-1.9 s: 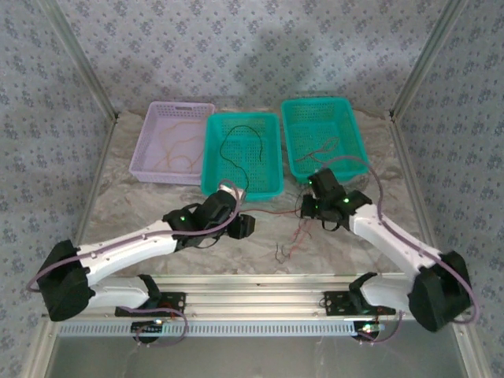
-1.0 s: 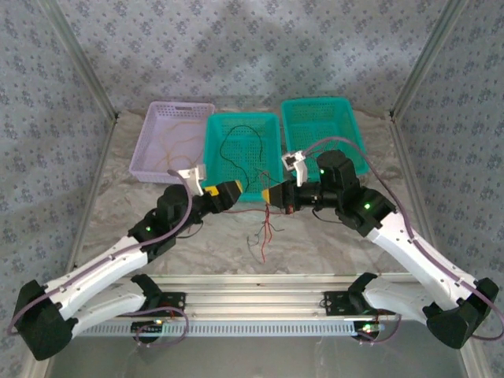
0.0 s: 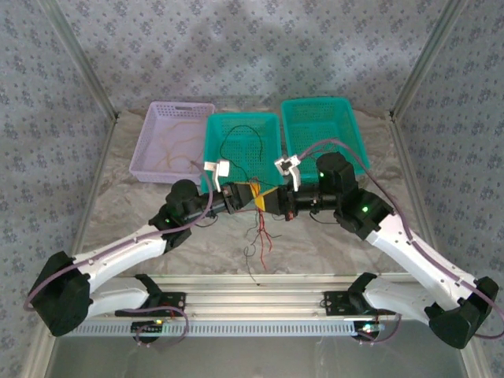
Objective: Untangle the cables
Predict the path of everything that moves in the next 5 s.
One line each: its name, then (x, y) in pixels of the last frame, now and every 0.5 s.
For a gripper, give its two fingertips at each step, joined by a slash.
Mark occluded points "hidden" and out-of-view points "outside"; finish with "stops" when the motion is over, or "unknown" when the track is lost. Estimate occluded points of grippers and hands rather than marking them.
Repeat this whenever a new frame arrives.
red cable: (262, 226) (300, 217) (339, 207) (343, 218) (335, 211) (331, 211) (320, 205) (312, 206) (307, 211) (304, 215) (313, 210)
curly black cable: (254, 232) (225, 181) (197, 130) (122, 114) (191, 101) (232, 124) (252, 169) stops
thin black cable: (266, 206) (291, 193) (317, 180) (326, 192) (323, 185) (321, 186) (308, 194) (306, 201) (302, 206) (300, 208) (276, 200)
robot's left gripper: (258, 186)/(259, 187) (215, 161)/(215, 161) (155, 112)/(155, 112) (101, 71)/(101, 71) (179, 53)/(179, 53) (225, 80)/(226, 80) (251, 134)/(272, 135) (273, 163)/(291, 168) (283, 207)/(296, 223) (293, 200)/(305, 216) (269, 182)/(269, 182)
robot's right gripper: (256, 202)/(256, 201) (298, 187)/(298, 187) (337, 190)/(337, 190) (351, 200)/(351, 200) (343, 188)/(343, 188) (337, 189)/(337, 190) (324, 184)/(325, 184) (314, 184)/(314, 184) (312, 185)/(312, 185) (303, 192)/(303, 192) (321, 188)/(321, 188)

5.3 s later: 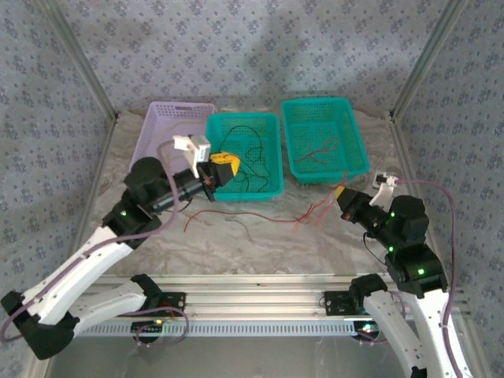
red cable: (328, 201) (339, 205) (343, 189) (340, 159) (330, 134) (326, 141) (324, 145) stops
thin black cable: (240, 189) (239, 141) (239, 112) (244, 124) (253, 150) (255, 156) (255, 158) (255, 152) (254, 144) (253, 136) (247, 130)
robot's left gripper: (238, 159)/(238, 159) (218, 99)/(218, 99) (232, 83)/(232, 83) (236, 107)/(236, 107) (244, 139)/(248, 140) (242, 146)/(250, 148) (243, 149)/(257, 152) (253, 144)/(267, 147) (253, 148)/(253, 148) (235, 109)/(235, 109) (215, 114)/(215, 114)
robot's right gripper: (338, 188)/(338, 188) (347, 195)/(347, 195) (358, 174)/(358, 174) (352, 136)/(352, 136) (339, 110)/(339, 110) (334, 116)/(334, 116) (319, 121)/(335, 126) (309, 129)/(329, 133) (322, 141)/(343, 144) (319, 146)/(340, 149) (309, 151)/(331, 152)

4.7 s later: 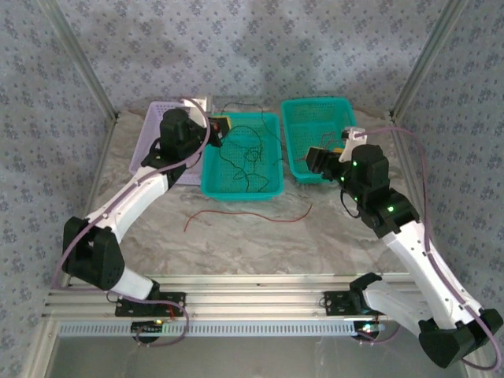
long red cable: (247, 213) (247, 213) (247, 213) (247, 213) (247, 213) (247, 213) (247, 213) (247, 213) (247, 213) (245, 220) (239, 228)
thin black cable: (253, 132) (234, 127) (223, 126) (235, 132) (241, 137) (247, 141) (249, 151) stops
robot's left gripper: (228, 118)/(228, 118) (209, 95)/(209, 95) (223, 109)/(223, 109) (248, 101)/(248, 101) (254, 98)/(254, 98) (251, 114)/(251, 114) (242, 136)/(263, 140) (206, 129)/(232, 131) (192, 150)/(220, 150) (182, 154)/(210, 154) (173, 162)/(201, 162)
robot's right gripper: (312, 149)/(334, 151) (307, 152)/(329, 153) (299, 156)/(321, 156) (296, 159)/(318, 159) (297, 161)/(319, 161) (295, 169)/(316, 168) (260, 212)/(279, 203) (268, 221)/(288, 213) (272, 227)/(288, 219) (267, 232)/(273, 229) (260, 250)/(260, 250)

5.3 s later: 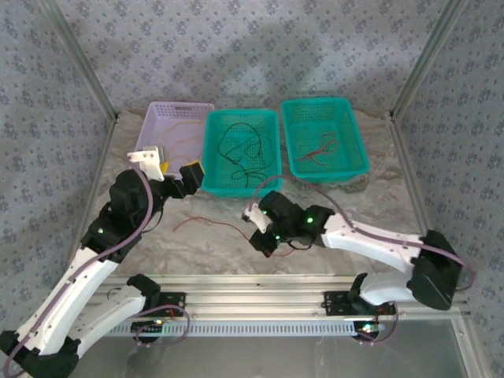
long red cable: (235, 230) (239, 214) (265, 188) (309, 157) (320, 145) (330, 151) (331, 151) (331, 151) (329, 150) (325, 142) (322, 140)
robot's left gripper: (168, 163)/(197, 162) (169, 164)/(197, 163) (171, 165)/(199, 163) (175, 165)/(203, 164) (178, 167)/(206, 165) (179, 169)/(207, 167) stops
robot's right gripper: (252, 242)/(252, 242) (257, 227)/(257, 227) (281, 187)/(281, 187) (340, 116)/(340, 116) (322, 131)/(322, 131) (317, 119)/(335, 123) (326, 153)/(346, 157) (328, 188)/(345, 193) (335, 185)/(336, 186) (335, 157)/(335, 157) (319, 142)/(320, 142)

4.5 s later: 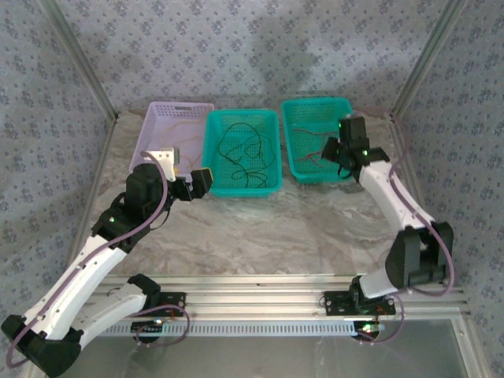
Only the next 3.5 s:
robot's left gripper: (178, 170)/(206, 170) (177, 170)/(206, 170) (176, 170)/(205, 170) (157, 170)/(189, 165) (133, 193)/(164, 187) (125, 195)/(153, 187) (139, 190)/(165, 185) (138, 185)/(165, 181)
robot's right gripper: (334, 149)/(334, 149) (318, 145)/(318, 145) (313, 140)/(327, 143) (333, 154)/(364, 157) (345, 183)/(373, 188) (341, 180)/(369, 184) stops

